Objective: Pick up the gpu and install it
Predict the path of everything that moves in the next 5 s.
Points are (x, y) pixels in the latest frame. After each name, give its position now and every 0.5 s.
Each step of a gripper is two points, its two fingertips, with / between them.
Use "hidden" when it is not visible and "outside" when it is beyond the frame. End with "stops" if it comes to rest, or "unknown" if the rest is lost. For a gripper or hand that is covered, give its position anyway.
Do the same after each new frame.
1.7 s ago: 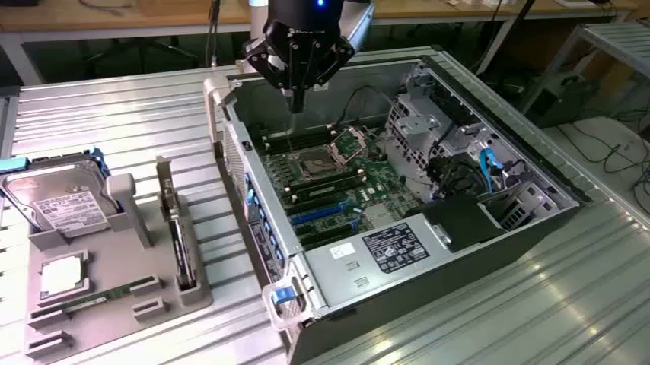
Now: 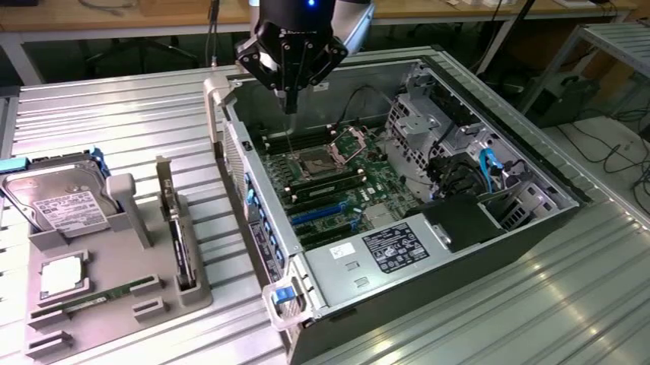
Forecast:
gripper: (289, 109)/(289, 109) (287, 110)/(286, 110) (284, 110)/(284, 110) (283, 110)/(282, 110) (281, 111)/(280, 111) (279, 111)/(279, 111) (277, 111)/(277, 111) (275, 112)/(275, 112) stops

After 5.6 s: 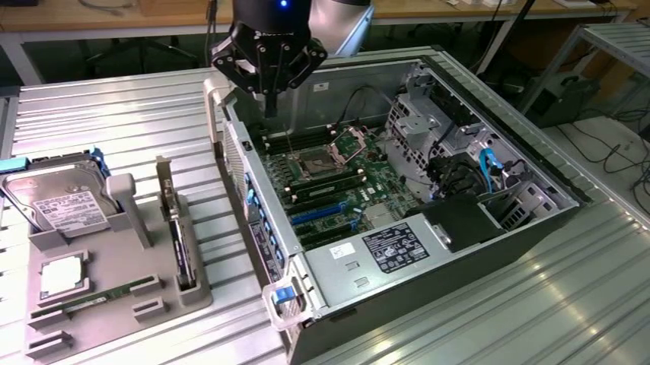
gripper: (269, 113)/(269, 113) (267, 113)/(267, 113) (266, 113)/(265, 113) (264, 114)/(263, 114) (262, 114)/(261, 114) (260, 114)/(260, 115) (259, 115)/(259, 115) (258, 115)/(257, 115) stops

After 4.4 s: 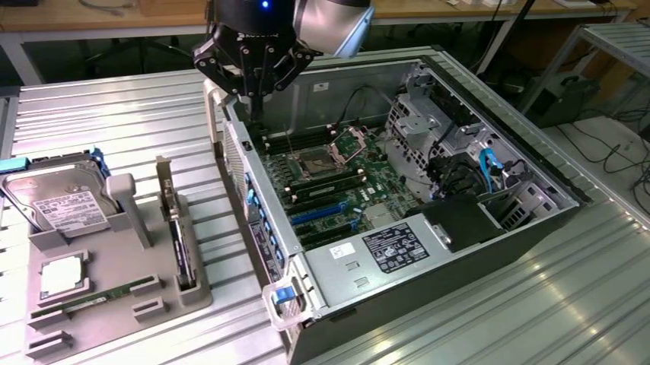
gripper: (256, 115)/(255, 116) (254, 116)/(254, 116) (253, 116)/(252, 116) (251, 117)/(251, 117) (249, 117)/(248, 117) (247, 118)/(246, 118) (245, 118)/(244, 118) (242, 119)/(242, 119) (240, 120)/(240, 120) stops

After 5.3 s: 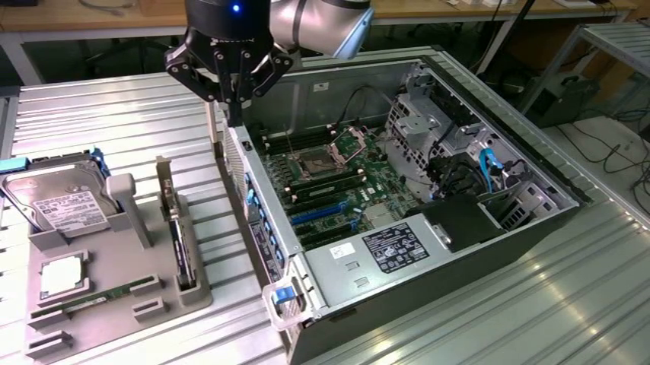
gripper: (235, 122)/(235, 122) (234, 123)/(233, 123) (232, 123)/(231, 124) (230, 124)/(230, 124) (228, 125)/(227, 125) (226, 126)/(226, 126) (224, 127)/(224, 127) (223, 127)/(222, 128) (221, 128)/(221, 128) (218, 131)/(217, 131) (213, 134)/(213, 134)

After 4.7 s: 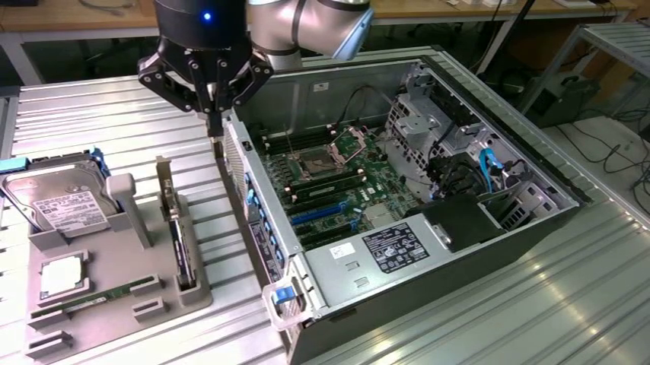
gripper: (216, 132)/(216, 132) (211, 135)/(211, 135) (206, 138)/(206, 138) (202, 141)/(201, 141) (198, 143)/(197, 143) (193, 146)/(193, 146) (189, 148)/(189, 148) (186, 151)/(185, 151) (181, 154)/(180, 154) (177, 157)/(177, 157) (171, 160)/(171, 161)

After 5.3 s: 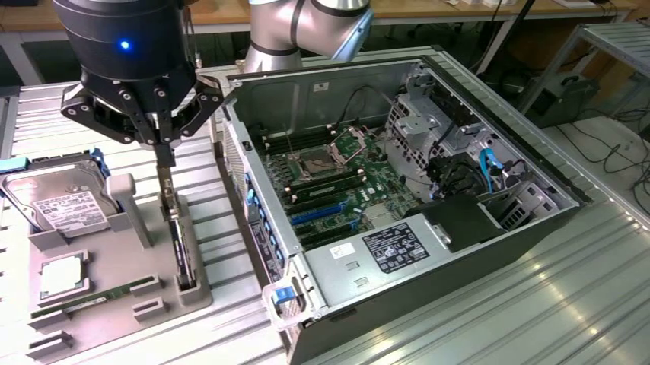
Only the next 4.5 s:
gripper: (168, 162)/(167, 162) (164, 164)/(163, 164) (163, 164)/(162, 164) (163, 164)/(162, 164) (163, 164)/(162, 164) (170, 163)/(155, 165) (179, 161)/(145, 166) (187, 159)/(136, 168) (188, 165)/(138, 174) (188, 168)/(139, 177)

